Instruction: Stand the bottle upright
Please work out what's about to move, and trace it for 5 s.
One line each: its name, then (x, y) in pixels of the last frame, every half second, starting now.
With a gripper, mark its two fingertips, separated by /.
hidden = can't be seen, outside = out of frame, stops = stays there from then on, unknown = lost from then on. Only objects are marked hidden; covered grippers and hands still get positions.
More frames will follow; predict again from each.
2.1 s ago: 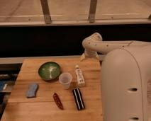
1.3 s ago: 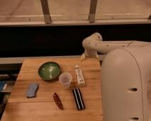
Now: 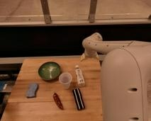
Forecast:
small clear bottle with white label: (80, 76) (80, 76) (80, 76) (80, 76) (80, 76) (80, 76) (80, 76) (80, 76) (81, 75) (81, 70) (81, 66)
robot's right gripper: (82, 61)/(96, 59) (77, 60)/(91, 56) (74, 63)/(87, 59) (73, 66)/(85, 62) (72, 68)/(85, 64) (72, 70)/(85, 65) (73, 70)/(84, 67) (77, 71)/(79, 70) (78, 68)/(79, 68) (79, 63)/(80, 62) (79, 58)/(80, 57)

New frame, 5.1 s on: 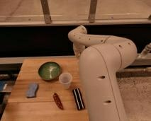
small clear bottle with white label: (81, 65) (81, 63) (80, 61) (81, 61) (81, 61) (81, 60) (81, 58) (79, 56) (78, 56) (76, 55) (75, 55)
robot's right gripper: (79, 56)/(80, 56) (78, 53)/(79, 52) (77, 51)/(78, 51) (78, 51)/(78, 51) (77, 51)/(78, 51) (78, 50)/(79, 50) (78, 49)/(79, 49) (77, 47)/(78, 47) (76, 46)/(77, 45) (75, 46)/(76, 46) (74, 47)/(75, 47)

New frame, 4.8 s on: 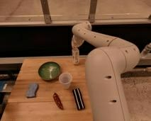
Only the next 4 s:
robot's right gripper: (75, 47)/(76, 47) (74, 48)/(74, 47) (73, 48)/(74, 48) (73, 49)/(74, 48) (73, 48)/(74, 48) (74, 48)/(75, 48) (72, 47)/(73, 47) (72, 48)/(73, 48) (69, 49)/(75, 48)

